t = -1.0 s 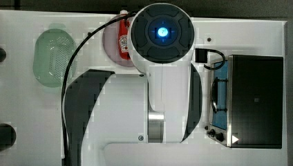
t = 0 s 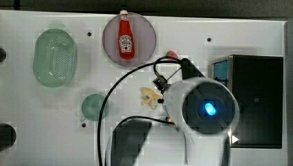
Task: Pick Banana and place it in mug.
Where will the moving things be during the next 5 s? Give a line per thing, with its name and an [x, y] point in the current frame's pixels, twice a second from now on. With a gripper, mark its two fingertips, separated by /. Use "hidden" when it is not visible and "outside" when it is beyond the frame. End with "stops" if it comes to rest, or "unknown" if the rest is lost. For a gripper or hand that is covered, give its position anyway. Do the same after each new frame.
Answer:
peeled yellow banana: [151, 98] [151, 98] [151, 98] [149, 98] [151, 98] [156, 96] [160, 95] [154, 102] hidden hidden hidden
robot gripper: [172, 103]/[190, 84] [152, 99]/[164, 86] [150, 94]/[166, 95] [147, 97]/[159, 98] [149, 98]/[156, 98] [155, 97]/[162, 97] [159, 97]/[167, 98] [142, 103]/[151, 105] [118, 103]/[126, 105] [93, 102]/[100, 105] [83, 104]/[92, 108]

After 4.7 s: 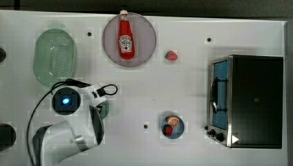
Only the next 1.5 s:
robot gripper: [82, 102]/[89, 105] [83, 106]/[94, 111] [84, 110]/[98, 117] [84, 113]/[102, 122]

